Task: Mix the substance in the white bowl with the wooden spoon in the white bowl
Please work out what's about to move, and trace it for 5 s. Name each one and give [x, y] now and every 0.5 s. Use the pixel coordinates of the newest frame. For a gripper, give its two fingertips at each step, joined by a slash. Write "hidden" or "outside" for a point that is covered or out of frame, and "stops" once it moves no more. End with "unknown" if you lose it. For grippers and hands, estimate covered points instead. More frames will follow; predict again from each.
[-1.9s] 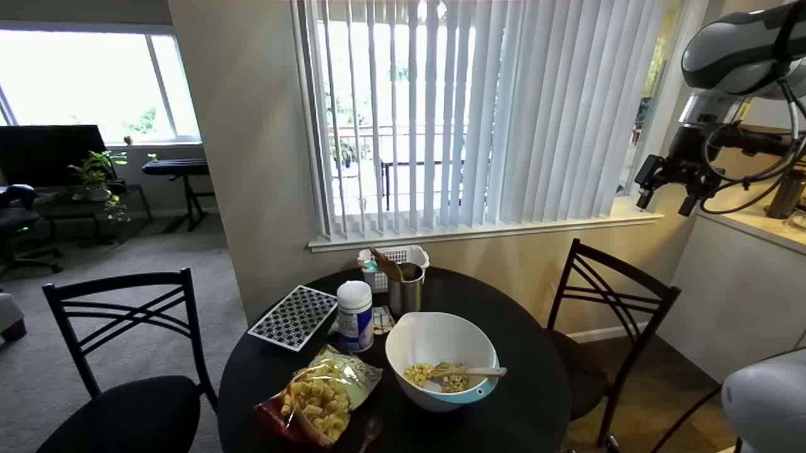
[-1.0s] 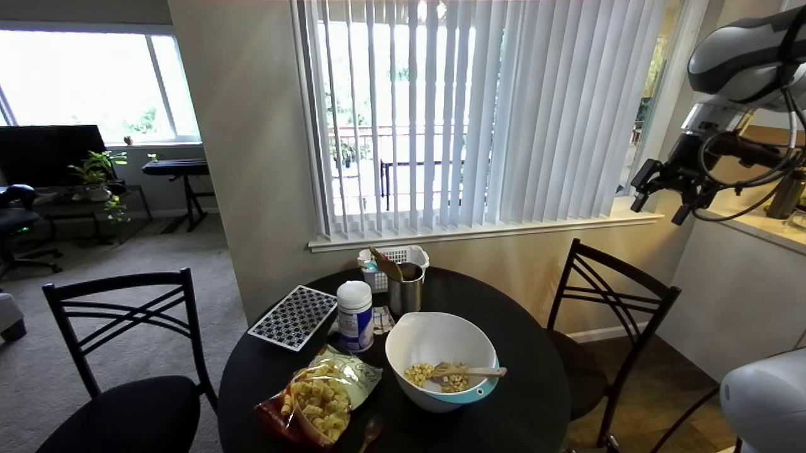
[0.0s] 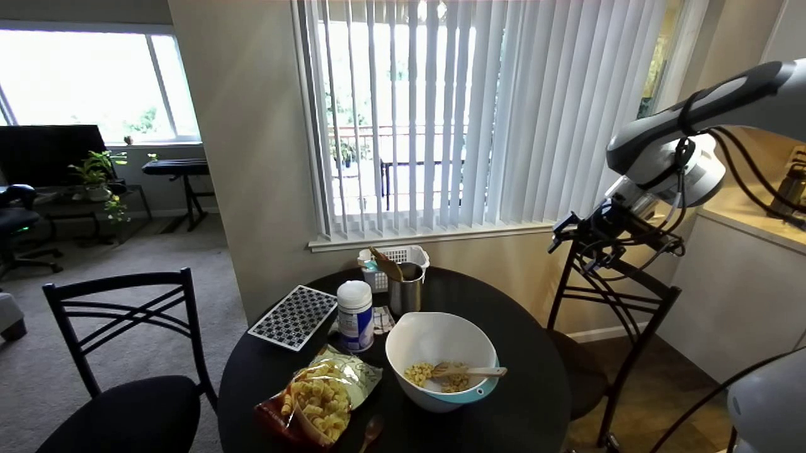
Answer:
gripper: [581, 275]/[550, 254] [577, 278]/[547, 258] [548, 302]/[522, 276] [529, 339]/[505, 310] [520, 351]/[498, 324] [519, 351]/[496, 323] [517, 348]/[496, 320] [522, 375]/[503, 345] [501, 392]/[484, 359] [494, 394]/[476, 363] [491, 380]/[474, 351]

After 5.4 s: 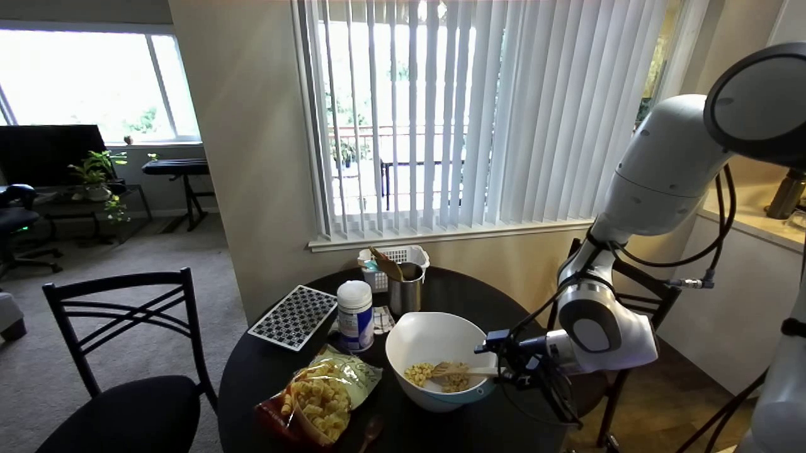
wooden slotted spoon: [463, 371] [457, 364] [453, 357] [459, 341] [458, 351] [459, 362] [470, 361] [470, 359] [463, 349] [456, 351] [456, 351]
gripper: [494, 379]/[476, 352] [488, 375]/[478, 360] [484, 365]/[482, 362] [491, 348]/[489, 345] [488, 349]/[485, 346] [497, 357]/[494, 356] [506, 354]/[502, 354] [506, 350]/[502, 350] [500, 341]/[497, 341] [493, 343]/[490, 343] [493, 343]/[490, 343]

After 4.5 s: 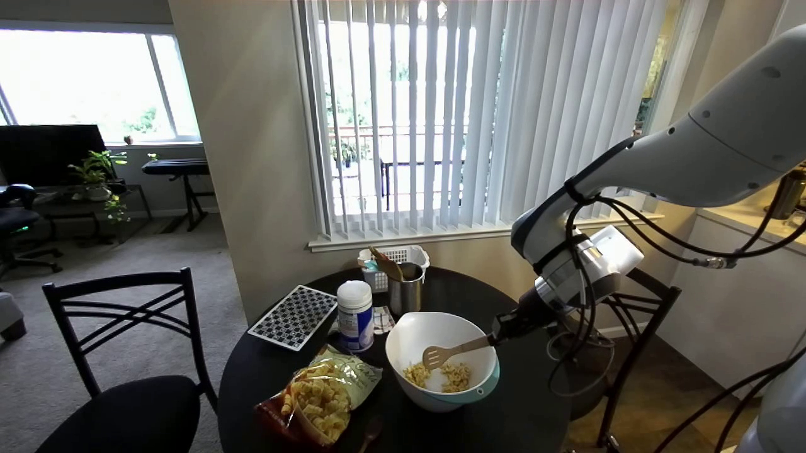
wooden slotted spoon: [456, 351] [456, 351] [462, 355] [469, 357] [474, 352] [467, 347] [459, 343] [454, 338] [451, 332] [449, 326] [458, 298]
gripper: [493, 343]/[490, 343] [493, 343]/[490, 343] [497, 357]/[493, 358] [498, 348]/[495, 350] [504, 340]/[502, 343] [503, 336]/[502, 340] [494, 329]/[495, 333] [483, 315]/[484, 319] [484, 315]/[485, 319] [475, 302]/[477, 306] [473, 267]/[476, 270]

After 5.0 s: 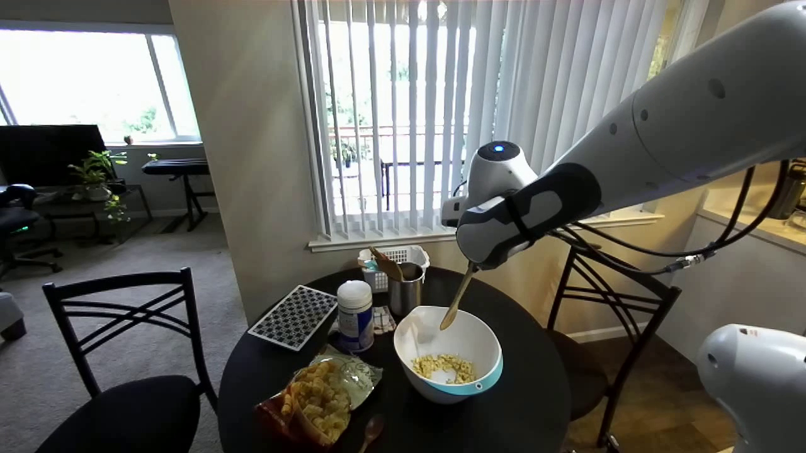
wooden slotted spoon: [458, 298] [457, 308] [454, 316] [451, 324] [458, 331] [465, 337] [472, 344] [448, 346] [422, 337] [416, 332] [424, 336]
gripper: [473, 267]/[476, 270] [468, 273]/[472, 275] [477, 301]/[480, 303] [463, 290]/[466, 292] [473, 301]/[477, 302] [480, 309]/[484, 311] [479, 310]/[483, 311] [454, 316]/[458, 317] [418, 311]/[422, 311] [412, 300]/[416, 300] [421, 303]/[425, 303]

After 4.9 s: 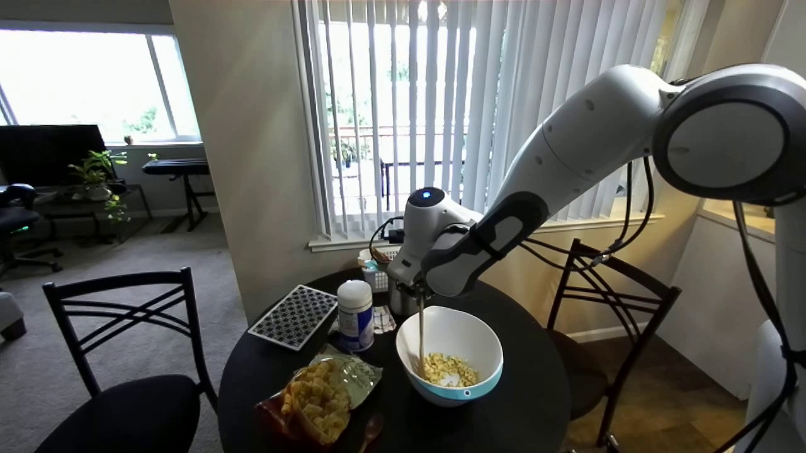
wooden slotted spoon: [422, 336] [438, 335] [440, 339] [440, 344] [435, 347] [426, 342] [439, 337] [451, 342] [451, 351] [437, 353] [431, 348]
gripper: [419, 303]/[423, 302] [433, 301]/[437, 301] [442, 305]/[446, 305] [447, 317]/[451, 316] [431, 317]/[435, 317] [425, 310]/[429, 310] [437, 298]/[441, 298] [447, 309]/[451, 309] [445, 319]/[449, 318] [430, 321]/[434, 321] [431, 317]/[435, 317]

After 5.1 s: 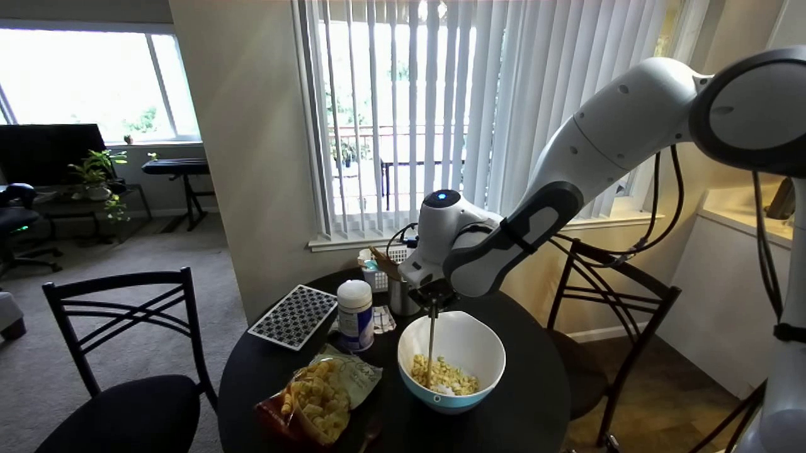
wooden slotted spoon: [431, 346] [445, 343] [455, 349] [449, 350] [444, 352] [439, 351] [445, 344] [459, 347] [463, 357] [447, 355] [448, 351]
white bowl with blue handle: [452, 362] [452, 362] [452, 362] [453, 363] [454, 363] [455, 364] [455, 363] [455, 362] [458, 362] [463, 364] [470, 369]
pale yellow food pieces: [443, 376] [448, 375] [450, 379] [450, 379] [451, 379] [450, 377] [452, 373] [455, 374] [457, 375] [461, 377] [466, 383]
gripper: [432, 315]/[436, 315] [444, 310]/[448, 310] [448, 315]/[452, 315] [446, 324]/[450, 323] [442, 323]/[447, 323] [439, 318]/[443, 319] [448, 308]/[451, 309] [457, 315]/[461, 315] [453, 325]/[457, 324] [442, 323]/[446, 323] [449, 320]/[453, 320]

